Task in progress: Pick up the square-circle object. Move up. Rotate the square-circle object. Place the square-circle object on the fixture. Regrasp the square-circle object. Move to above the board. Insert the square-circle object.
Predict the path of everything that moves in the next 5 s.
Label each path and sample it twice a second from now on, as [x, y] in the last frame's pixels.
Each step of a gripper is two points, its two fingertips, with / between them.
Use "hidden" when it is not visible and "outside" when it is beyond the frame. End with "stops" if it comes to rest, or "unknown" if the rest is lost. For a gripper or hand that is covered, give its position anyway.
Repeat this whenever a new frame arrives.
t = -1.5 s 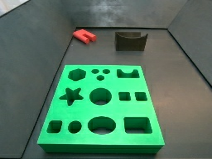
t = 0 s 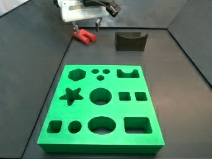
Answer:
red square-circle peg: [85, 36] [85, 36] [86, 35] [87, 35] [87, 35] [87, 28] [91, 19] [94, 15] [94, 15] [96, 16] [98, 16]
gripper: [97, 31]/[80, 35] [97, 38]/[81, 41] [92, 39]/[85, 41] [92, 39]/[85, 41] [92, 40]/[85, 41] [92, 32]/[85, 34] [98, 22]/[90, 24] [99, 19]/[90, 20] [99, 20]/[90, 20] [98, 21]/[91, 19] [97, 21]/[92, 19]

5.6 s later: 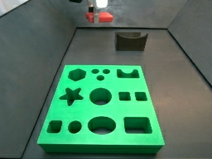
red square-circle peg: [99, 17] [100, 18] [99, 19] [99, 20] [97, 20] [95, 21] [94, 24] [93, 30] [94, 36] [94, 41] [94, 41]
gripper: [96, 22]/[93, 18] [95, 22]/[95, 18] [93, 22]/[96, 18] [92, 21]/[97, 19] [91, 21]/[98, 19] [90, 20]/[99, 20] [90, 22]/[99, 22] [90, 32]/[98, 32] [88, 40]/[102, 40] [86, 33]/[104, 33] [85, 21]/[104, 21]

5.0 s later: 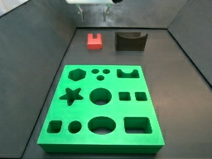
gripper: [85, 21]/[104, 21] [85, 21]/[103, 19] [86, 23]/[102, 18] [89, 24]/[99, 18] [92, 25]/[96, 17] [95, 25]/[93, 17] [99, 24]/[90, 17] [101, 23]/[87, 18] [103, 22]/[85, 19] [104, 21]/[85, 20] [103, 28]/[85, 28]

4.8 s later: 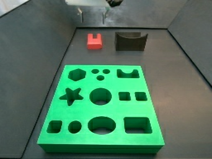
red square-circle peg: [94, 41] [94, 41] [94, 41] [93, 37] [93, 27] [94, 17] [95, 7] [99, 1] [110, 2] [121, 3] [127, 2]
gripper: [103, 24]/[84, 23] [103, 34]/[85, 34] [103, 41]/[86, 41] [99, 36]/[91, 36] [99, 27]/[91, 27] [99, 15]/[90, 15] [98, 1]/[89, 1] [108, 1]/[98, 2] [118, 3]/[108, 3] [127, 4]/[117, 4] [132, 2]/[122, 2]

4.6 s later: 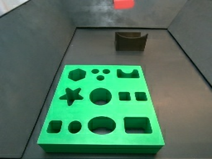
red square-circle peg: [124, 3] [127, 1] [131, 0] [132, 6] [131, 22] [131, 37] stops
gripper: [128, 3]/[118, 4] [133, 2]/[123, 2] [137, 2]/[128, 2] [136, 13]/[126, 13] [134, 30]/[126, 30] [134, 40]/[126, 40] [140, 39]/[122, 38] [143, 25]/[123, 25] [147, 13]/[125, 12] [152, 1]/outside [151, 2]/outside

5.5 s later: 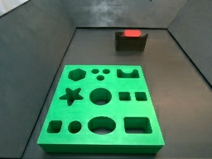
red square-circle peg: [131, 38] [131, 38] [131, 38] [131, 38] [131, 38] [131, 38] [132, 34] [135, 19] [138, 3] hidden hidden
gripper: [150, 1]/outside outside outside outside [142, 16]/[121, 16] [140, 30]/[121, 30] [134, 37]/[126, 37] [140, 19]/[132, 19] outside outside outside

